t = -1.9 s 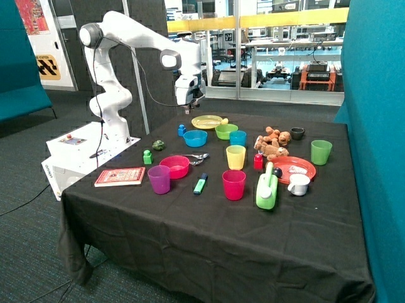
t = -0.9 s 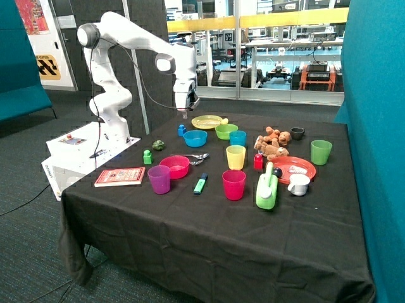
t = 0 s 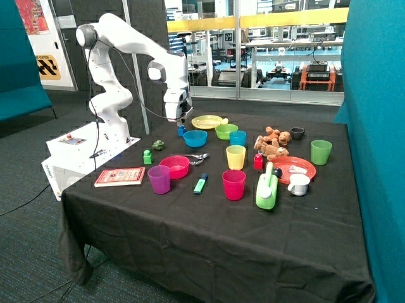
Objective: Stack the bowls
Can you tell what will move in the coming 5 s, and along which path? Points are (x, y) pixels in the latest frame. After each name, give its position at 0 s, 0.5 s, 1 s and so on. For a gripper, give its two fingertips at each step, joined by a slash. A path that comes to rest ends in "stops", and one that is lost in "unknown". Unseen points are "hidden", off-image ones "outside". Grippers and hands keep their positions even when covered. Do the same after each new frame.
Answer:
gripper: (181, 125)/(182, 123) (179, 131)/(182, 129) (178, 138)/(182, 134) (171, 144)/(177, 139) (169, 149)/(176, 145) (174, 153)/(180, 148) (175, 156)/(181, 152) (176, 158)/(181, 154) (178, 160)/(183, 156) (180, 160)/(184, 157) (182, 159)/(185, 156)

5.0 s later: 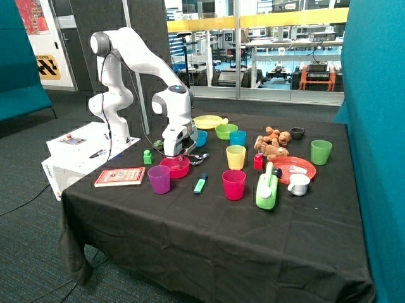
pink bowl: (175, 167) (175, 166) (176, 165) (181, 156) (186, 145) (191, 134) (193, 129) (196, 123) (195, 122) (193, 125) (191, 127)
gripper: (182, 159)/(185, 156) (182, 157)/(182, 157) (183, 156)/(183, 156) (187, 144)/(187, 144) (190, 134)/(190, 134) (194, 126)/(194, 126) (197, 119)/(197, 119) (197, 115)/(197, 115) (195, 115)/(195, 115) (193, 117)/(193, 117) (192, 120)/(192, 120)

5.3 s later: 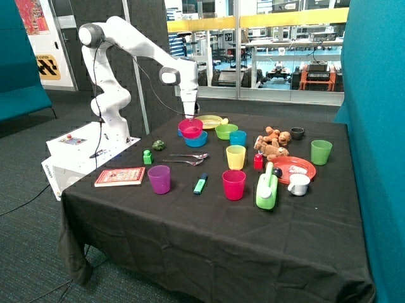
pink bowl: (190, 129) (190, 129) (190, 131) (191, 131) (192, 132) (192, 132) (192, 133) (192, 134) stops
gripper: (191, 121)/(191, 121) (191, 122)/(191, 122) (191, 123)/(191, 123) (192, 124)/(192, 124) (193, 125)/(193, 125) (193, 125)/(193, 125) (192, 125)/(192, 125) (191, 126)/(191, 125) (193, 124)/(193, 123) (198, 120)/(198, 118) (205, 118)/(204, 114)

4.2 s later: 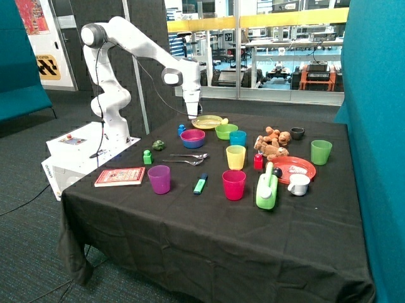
gripper: (194, 122)/(194, 121) (201, 119)/(200, 116) (208, 117)/(206, 114) (213, 118)/(211, 114) (216, 120)/(214, 116) (220, 121)/(218, 118) (223, 122)/(221, 119) (224, 125)/(222, 122) (225, 127)/(224, 123) stops

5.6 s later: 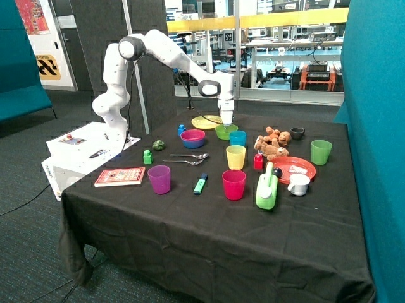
green bowl: (227, 131) (226, 132) (226, 131) (228, 125) (224, 118) (216, 115) (210, 113) (201, 116) (195, 120) (191, 124) (190, 127)
gripper: (226, 129)/(225, 127) (225, 128)/(225, 128) (225, 126)/(225, 126) (227, 119)/(226, 119) (223, 112)/(223, 112) (214, 108)/(214, 108) (209, 108)/(209, 108) (201, 111)/(201, 111) (194, 114)/(194, 114) (191, 118)/(191, 118) (190, 121)/(191, 120)

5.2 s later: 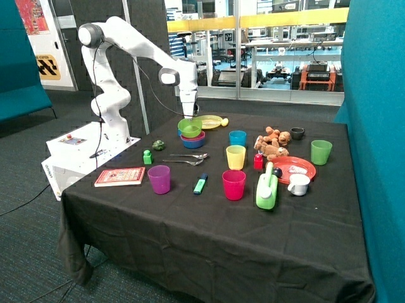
green bowl: (190, 128) (192, 130) (193, 131) (193, 132) (194, 131) (194, 132) stops
gripper: (191, 122)/(191, 121) (193, 123)/(193, 123) (193, 126)/(193, 125) (194, 127)/(194, 127) (194, 127)/(194, 127) (194, 127)/(194, 126) (194, 127)/(194, 126) (195, 123)/(195, 123) (197, 118)/(197, 117) (197, 115)/(197, 111) (196, 115)/(196, 111)

